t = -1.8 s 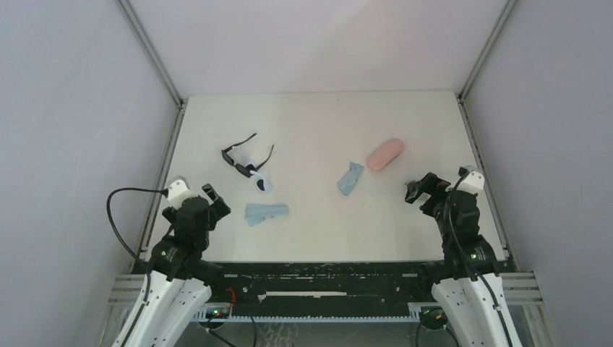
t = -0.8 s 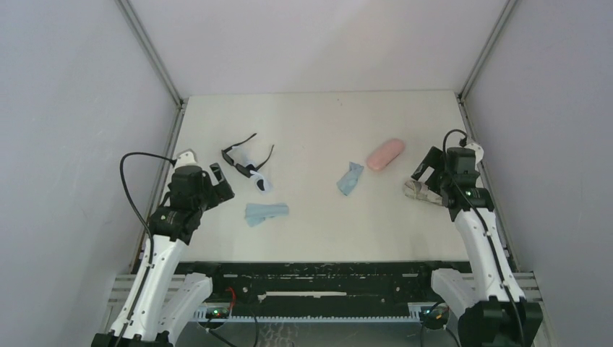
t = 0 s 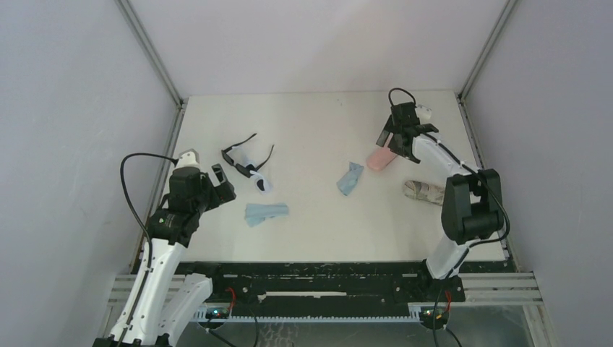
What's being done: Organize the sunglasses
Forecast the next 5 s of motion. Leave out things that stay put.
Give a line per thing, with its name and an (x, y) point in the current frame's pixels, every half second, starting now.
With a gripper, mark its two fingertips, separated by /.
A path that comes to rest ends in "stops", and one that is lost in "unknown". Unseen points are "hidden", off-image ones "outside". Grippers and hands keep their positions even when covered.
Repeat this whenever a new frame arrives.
pink glasses case: (385, 154) (385, 154) (385, 154) (382, 157) (365, 179) (344, 206) (338, 212) stops
left gripper: (200, 171)/(216, 165) (202, 171)/(218, 165) (202, 171)/(219, 165) (202, 171)/(219, 165) (201, 172)/(217, 165) (199, 173)/(213, 166) (200, 174)/(214, 167) (209, 176)/(223, 169) (280, 178)/(296, 176) (329, 178)/(346, 177) (333, 187)/(355, 188)
right gripper: (377, 144)/(394, 152) (366, 141)/(394, 156) (368, 145)/(394, 159) (369, 154)/(393, 160) (352, 180)/(377, 181) (330, 211)/(356, 208) (322, 216)/(348, 213) (321, 213)/(347, 211) (367, 205)/(382, 211) (374, 206)/(391, 215) (374, 206)/(391, 214)

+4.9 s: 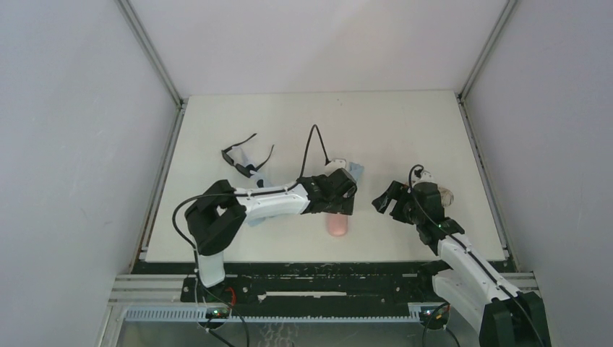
pink glasses case: (337, 212) (333, 208) (330, 203) (319, 202) (309, 203) (314, 209) (317, 212) (316, 206) (314, 199) (311, 205) (315, 211)
left gripper: (333, 187)/(355, 189) (327, 184)/(349, 184) (320, 180)/(343, 179) (310, 185)/(328, 190) (301, 192)/(313, 208) (307, 196)/(315, 216) (312, 198)/(318, 220) (310, 194)/(318, 213) (307, 190)/(319, 205) (304, 192)/(313, 215) (309, 196)/(315, 223)
right gripper: (374, 206)/(391, 215) (374, 202)/(388, 213) (373, 199)/(386, 211) (358, 200)/(365, 217) (336, 202)/(336, 226) (327, 201)/(324, 226) (326, 201)/(319, 225) (327, 197)/(320, 216) (328, 191)/(322, 206) (328, 195)/(322, 226) (324, 198)/(318, 229)

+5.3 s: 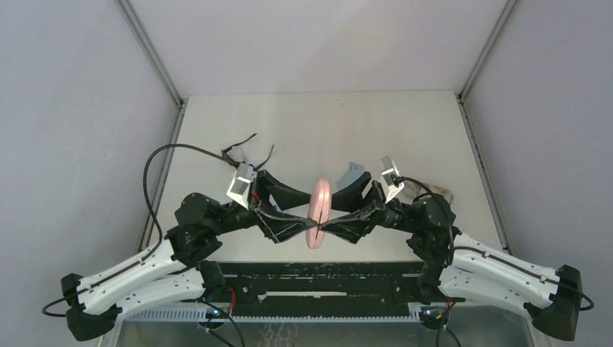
pink glasses case: (319, 213) (316, 199) (315, 189) (316, 193) (318, 195) stops
left gripper: (313, 197)/(318, 224) (306, 187)/(315, 207) (290, 176)/(307, 193) (264, 180)/(286, 196) (234, 190)/(258, 197) (211, 197)/(236, 197) (211, 197)/(236, 197) (217, 196)/(242, 198) (241, 193)/(262, 198) (263, 194)/(280, 203) (276, 195)/(291, 207)
right gripper: (327, 199)/(320, 226) (327, 190)/(317, 209) (330, 182)/(317, 196) (325, 183)/(315, 199) (311, 179)/(308, 199) (299, 176)/(301, 201) (295, 177)/(293, 213) (301, 185)/(299, 224) (311, 201)/(325, 226) (321, 190)/(329, 219) (328, 190)/(330, 219)

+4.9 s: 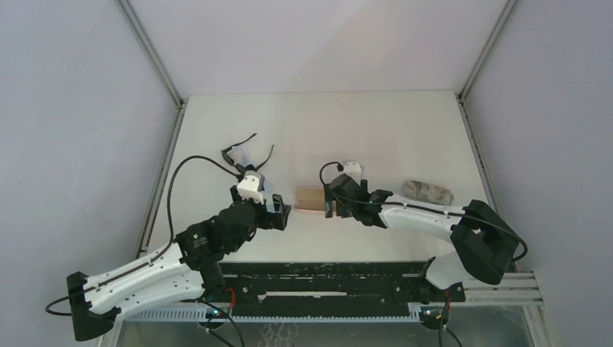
pink glasses case: (319, 199) (323, 200) (324, 200) (324, 200) (324, 200) (324, 199) (324, 199) (324, 199) (322, 202) (317, 197) (314, 184)
right gripper: (327, 187)/(329, 217) (330, 199)/(333, 226) (333, 200)/(336, 226) (335, 197)/(338, 223) (332, 191)/(337, 216) (326, 182)/(335, 207) (326, 175)/(334, 202) (341, 194)/(344, 216) (342, 194)/(346, 214) (338, 184)/(343, 204) (334, 168)/(340, 188)

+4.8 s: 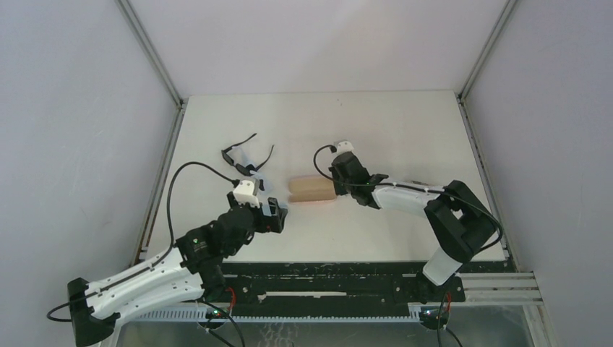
pink glasses case: (312, 189) (317, 178) (321, 170) stops
larger light blue cleaning cloth: (265, 213) (265, 213) (265, 213) (265, 213) (265, 213) (266, 212) (273, 211) (298, 224) (309, 233) (315, 233) (322, 229)
left gripper: (271, 198)/(286, 210) (265, 189)/(281, 205) (261, 182)/(277, 201) (257, 188)/(272, 198) (254, 201)/(268, 198) (264, 207)/(274, 205) (274, 208)/(278, 208) (295, 220)/(299, 220) (304, 227)/(308, 228) (313, 224)/(318, 225) (318, 213)/(325, 212)
right gripper: (332, 173)/(338, 194) (337, 160)/(342, 182) (344, 148)/(347, 172) (346, 163)/(347, 188) (335, 198)/(339, 220) (336, 199)/(340, 221) (344, 201)/(347, 222) (354, 206)/(356, 227) (354, 217)/(361, 235) (354, 223)/(364, 239) (354, 224)/(365, 240)

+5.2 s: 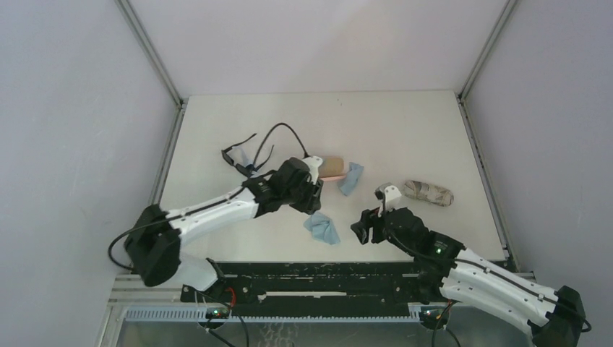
left gripper: (310, 207)/(320, 204) (282, 201)/(297, 212) (266, 198)/(284, 216) (266, 198)/(284, 217) (266, 198)/(284, 217) (268, 198)/(286, 216) (268, 197)/(286, 215) (268, 198)/(286, 215) (272, 199)/(292, 217) (278, 199)/(296, 220) (287, 193)/(301, 216)
right gripper: (351, 226)/(363, 243) (326, 224)/(338, 238) (307, 224)/(320, 234) (305, 225)/(316, 232) (308, 225)/(316, 230) (307, 220)/(316, 225) (307, 219)/(314, 223) (309, 220)/(314, 222) (320, 220)/(325, 222) (333, 203)/(340, 212) (340, 193)/(348, 210)

